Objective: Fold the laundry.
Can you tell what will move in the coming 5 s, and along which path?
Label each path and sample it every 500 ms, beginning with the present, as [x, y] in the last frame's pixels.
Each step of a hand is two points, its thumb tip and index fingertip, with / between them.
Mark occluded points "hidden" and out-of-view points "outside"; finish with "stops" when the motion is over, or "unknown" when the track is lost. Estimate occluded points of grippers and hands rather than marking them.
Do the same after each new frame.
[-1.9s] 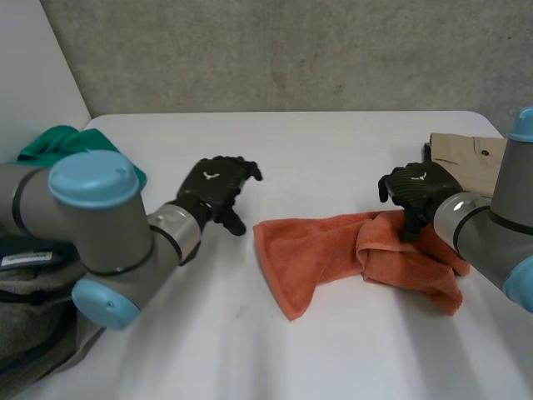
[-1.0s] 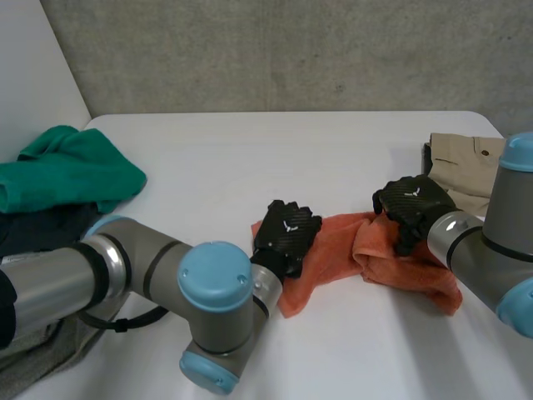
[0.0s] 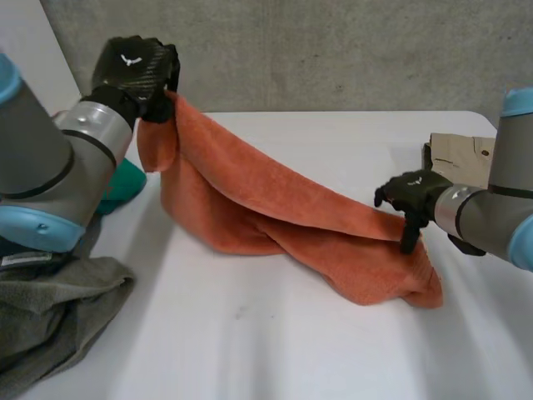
orange towel: [279, 214] [265, 122] [246, 139] [258, 190] [264, 203] [271, 182] [273, 71] [278, 32] [285, 102] [293, 172] [296, 199]
left robot hand: [165, 113]/[173, 90] [89, 29]/[95, 15] [102, 92]/[108, 68] [119, 146]/[126, 120] [123, 168]/[131, 142] [122, 208]/[132, 185] outside outside outside [155, 238]/[163, 212] [166, 233]/[178, 207]
right robot hand: [406, 251]/[377, 204] [417, 113]/[404, 81] [392, 152]/[377, 126] [396, 214]/[378, 175] [405, 230]/[378, 195] [457, 228]/[439, 212] outside outside outside [462, 208]/[451, 188] [460, 212]/[449, 191]

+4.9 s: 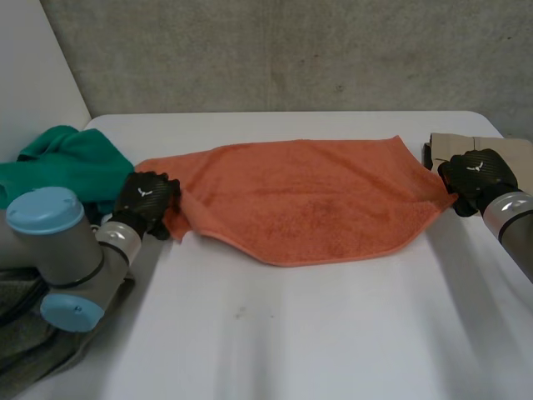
orange towel: [296, 199] [296, 198] [316, 240] [306, 220] [297, 185] [287, 150] [295, 192] [300, 214] [299, 209] [298, 203] [298, 203]
left robot hand: [165, 235]/[177, 208] [171, 227]/[182, 204] [145, 278]/[154, 260] [145, 196]/[152, 175] [143, 176]/[150, 154] [141, 156]/[148, 133] [133, 180]/[142, 159] [131, 196]/[141, 174] [138, 199]/[147, 172] [146, 202]/[153, 169] [147, 203]/[155, 172]
right robot hand: [461, 211]/[449, 190] [460, 214]/[448, 193] [528, 284]/[511, 273] [476, 206]/[458, 183] [460, 180]/[446, 160] [445, 155]/[433, 137] [455, 181]/[441, 161] [455, 200]/[439, 177] [439, 209]/[423, 183] [423, 217]/[406, 188] [415, 197]/[399, 149]

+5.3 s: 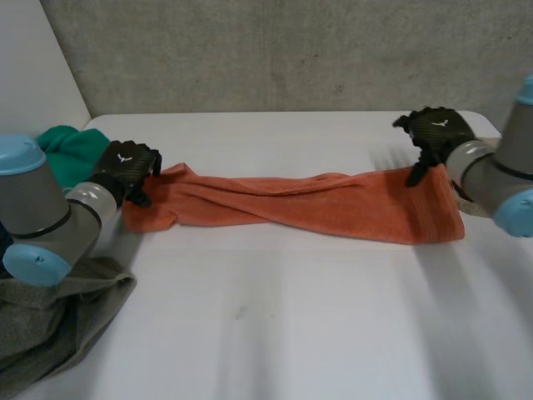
orange towel: [298, 203] [298, 203] [312, 206] [341, 223] [287, 226] [298, 228] [257, 228] [253, 234] [254, 234] [253, 233] [252, 227]
left robot hand: [148, 204]/[157, 173] [156, 205]/[166, 171] [156, 200]/[167, 163] [148, 204]/[160, 167] [170, 201]/[189, 153] [234, 202]/[252, 153] [181, 175]/[194, 115] [234, 185]/[248, 110] [232, 228]/[241, 166] [211, 156]/[251, 75] [230, 190]/[285, 115]
right robot hand: [410, 184]/[395, 125] [444, 247]/[427, 209] [506, 217]/[494, 200] [434, 151]/[419, 129] [282, 223]/[234, 157] [391, 242]/[380, 213] [248, 257]/[215, 217] [285, 227]/[269, 154] [298, 255]/[275, 194] [295, 245]/[258, 175] [278, 255]/[248, 192]

